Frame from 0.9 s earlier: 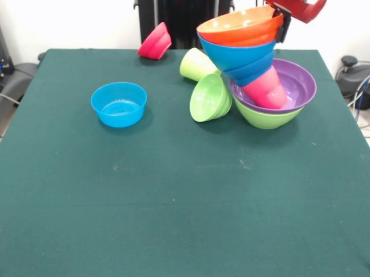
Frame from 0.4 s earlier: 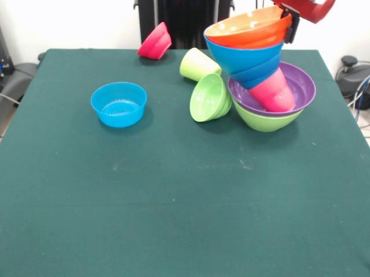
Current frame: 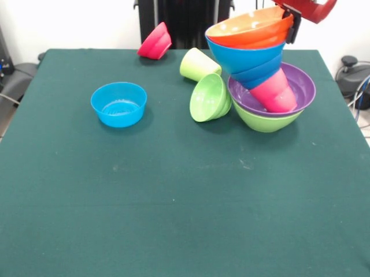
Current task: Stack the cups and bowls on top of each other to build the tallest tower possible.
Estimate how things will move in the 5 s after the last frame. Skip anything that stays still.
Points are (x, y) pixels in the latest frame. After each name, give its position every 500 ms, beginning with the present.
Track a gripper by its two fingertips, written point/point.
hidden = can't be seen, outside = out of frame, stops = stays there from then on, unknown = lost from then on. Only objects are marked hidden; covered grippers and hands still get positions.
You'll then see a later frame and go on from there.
shallow orange bowl: (250, 29) (254, 32) (267, 38) (276, 40) (283, 40) (289, 42) (295, 42) (297, 42) (296, 41) (291, 37) (276, 27)
large blue bowl: (246, 51) (249, 53) (263, 58) (271, 59) (270, 55) (260, 54) (253, 55) (252, 55) (252, 55) (249, 60) (246, 68)
small dark blue bowl: (257, 71) (261, 73) (275, 78) (282, 81) (282, 80) (276, 81) (272, 83) stops
pink cup: (274, 92) (279, 95) (292, 102) (299, 105) (299, 105) (293, 102) (291, 100) stops
purple bowl: (272, 89) (271, 92) (282, 100) (288, 103) (289, 103) (286, 101) stops
large green bowl: (268, 107) (267, 110) (275, 115) (280, 118) stops
light green cup: (199, 66) (199, 66) (199, 66) (199, 66) (199, 66) (199, 66) (199, 66) (199, 66) (199, 66) (197, 64) (193, 59)
gripper: (287, 40)/(287, 40) (290, 43)/(290, 43) (305, 51)/(305, 51) (315, 51)/(315, 51) (324, 49)/(324, 49) (329, 50)/(329, 50) (338, 50)/(338, 50) (339, 50)/(339, 50) (338, 49)/(338, 49) (337, 40)/(337, 40) (321, 25)/(321, 25)

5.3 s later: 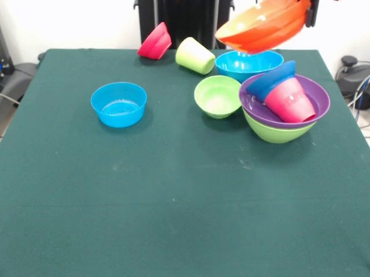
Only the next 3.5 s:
shallow orange bowl: (264, 23) (254, 23) (244, 58) (185, 93) (172, 108) (172, 108) (172, 108) (168, 106)
small green ribbed bowl: (219, 96) (216, 100) stops
translucent blue flat-bottomed bowl: (119, 104) (119, 104) (119, 104) (115, 104) (109, 104) stops
gripper: (307, 24)/(307, 24) (297, 26)/(297, 26) (286, 34)/(283, 33) (293, 51)/(273, 42) (276, 86)/(256, 76) (254, 108)/(235, 96) (235, 123)/(218, 112) (226, 133)/(209, 122)

